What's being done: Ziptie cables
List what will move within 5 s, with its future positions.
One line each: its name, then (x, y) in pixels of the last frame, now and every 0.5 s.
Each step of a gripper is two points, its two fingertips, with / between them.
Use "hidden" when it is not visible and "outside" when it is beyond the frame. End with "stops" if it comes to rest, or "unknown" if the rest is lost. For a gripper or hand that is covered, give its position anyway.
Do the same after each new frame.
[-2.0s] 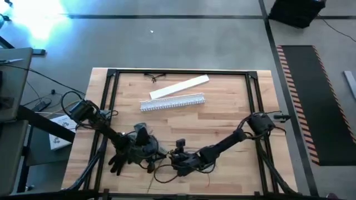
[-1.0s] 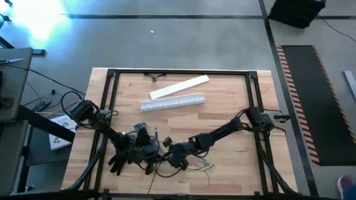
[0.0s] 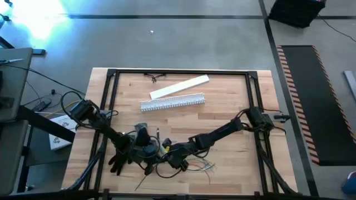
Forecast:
black zip tie: (148, 174) (147, 173) (145, 172) (146, 171) (146, 169) (148, 171) (150, 173) (148, 172) (148, 172) (155, 167) (160, 174)
black glove with gray cuff: (142, 142) (142, 142) (142, 142) (142, 143) (142, 143) (139, 146) (137, 148) stops
left gripper: (164, 158)/(163, 159) (164, 158)/(163, 160) (164, 158)/(162, 161) (162, 160)/(160, 164) (160, 161)/(157, 166) (159, 160)/(155, 166) (159, 158)/(153, 166) (165, 158)/(161, 166) (167, 158)/(164, 166) (165, 161)/(163, 166) (164, 152)/(158, 161)
right gripper: (159, 159)/(160, 162) (159, 160)/(160, 162) (159, 160)/(160, 162) (159, 160)/(160, 162) (160, 160)/(160, 162) (161, 159)/(162, 162) (163, 159)/(164, 161) (162, 159)/(163, 161) (162, 159)/(163, 161) (166, 158)/(168, 162) (173, 156)/(175, 164)

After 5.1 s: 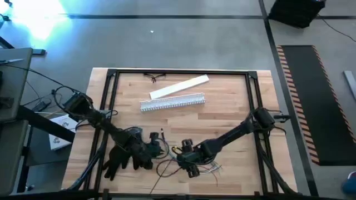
bundle of colored wires: (185, 159) (185, 159) (186, 159) (187, 155) (187, 146) (184, 145) (183, 146) stops
black zip tie: (160, 176) (161, 176) (165, 175) (167, 174) (171, 167) (174, 168) stops
left gripper: (164, 149)/(156, 160) (166, 144)/(159, 155) (163, 145)/(160, 149) (157, 145)/(156, 147) (153, 140)/(152, 142) (149, 139)/(148, 142) stops
right gripper: (174, 156)/(176, 164) (178, 157)/(178, 164) (183, 158)/(183, 162) (188, 155)/(188, 158) (186, 146)/(186, 149) (185, 146)/(186, 148) (186, 145)/(186, 148) (185, 143)/(186, 150) (183, 138)/(184, 146) (186, 139)/(187, 147) (190, 142)/(192, 149)

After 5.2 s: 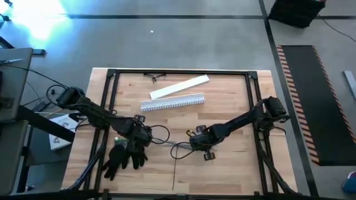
black zip tie: (175, 167) (175, 167) (174, 167) (174, 166) (174, 166) (174, 166) (174, 166) (174, 166) (176, 166) (179, 167) (183, 168)
right gripper: (191, 143)/(194, 150) (194, 142)/(195, 150) (183, 142)/(184, 148) (187, 143)/(187, 147) (192, 143)/(192, 146) (197, 143)/(198, 146) (192, 143)/(192, 146) (183, 142)/(184, 145) (183, 142)/(183, 145) (186, 142)/(186, 145) (190, 143)/(190, 146)

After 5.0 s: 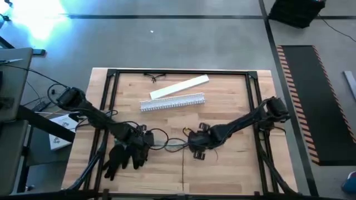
black zip tie: (183, 168) (189, 169) (197, 166) (202, 164) (202, 165) (202, 166) (203, 165) (203, 162) (201, 164) (199, 167) (194, 161)
left gripper: (150, 144)/(149, 147) (150, 146)/(149, 148) (150, 146)/(149, 151) (157, 146)/(155, 155) (169, 148)/(167, 157) (182, 150)/(179, 158) (184, 152)/(182, 156) stops
right gripper: (190, 143)/(190, 146) (186, 146)/(185, 149) (185, 147)/(184, 149) (185, 148)/(184, 151) (185, 150)/(184, 153) (185, 152)/(184, 155) (186, 153)/(184, 155) (193, 151)/(188, 158) (191, 152)/(186, 158) (183, 154)/(181, 157) (180, 155)/(179, 157)

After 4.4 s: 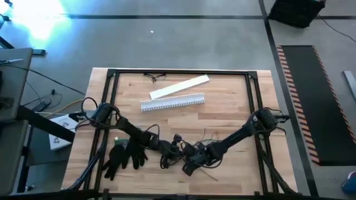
black zip tie: (200, 168) (195, 162) (197, 156) (204, 154) (202, 154) (197, 154) (192, 154) (186, 154) (182, 150) (179, 146) (178, 144)
left gripper: (185, 152)/(184, 154) (184, 152)/(183, 154) (185, 152)/(184, 154) (186, 150)/(185, 152) (185, 147)/(184, 149) (183, 149)/(182, 150) (182, 150)/(181, 152) (181, 151)/(180, 153) (182, 146)/(177, 150) (182, 147)/(178, 153) (182, 147)/(180, 151)
right gripper: (184, 153)/(182, 157) (181, 154)/(180, 157) (184, 154)/(183, 156) (205, 155)/(204, 161) (210, 158)/(206, 166) (195, 153)/(191, 159) (187, 152)/(186, 158) (179, 152)/(180, 158) (180, 151)/(181, 155) (179, 150)/(180, 152) (179, 149)/(180, 151)

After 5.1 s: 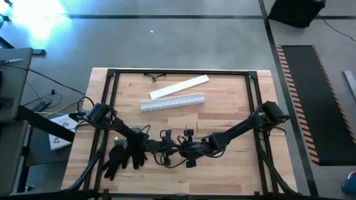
bundle of colored wires: (181, 148) (181, 148) (181, 148) (180, 147) (180, 147) (182, 148) (184, 149) (184, 148) (184, 145) (184, 139) (184, 125)
black zip tie: (177, 144) (177, 143) (175, 142) (167, 133) (164, 130) (168, 130) (170, 129) (170, 128) (171, 125) (174, 119) (177, 106)
left gripper: (182, 147)/(180, 151) (181, 148)/(181, 151) (176, 148)/(174, 153) (160, 151)/(159, 157) (156, 153)/(155, 156) (155, 153)/(155, 155) (156, 152)/(156, 154) (156, 152)/(155, 154) (156, 148)/(155, 150) (156, 140)/(156, 143) (156, 126)/(156, 128)
right gripper: (179, 148)/(180, 151) (180, 148)/(181, 150) (186, 150)/(187, 154) (186, 144)/(189, 150) (187, 140)/(190, 146) (194, 142)/(196, 145) (197, 144)/(198, 147) (196, 145)/(197, 147) (197, 143)/(198, 145) (199, 136)/(200, 138) (202, 122)/(202, 124)

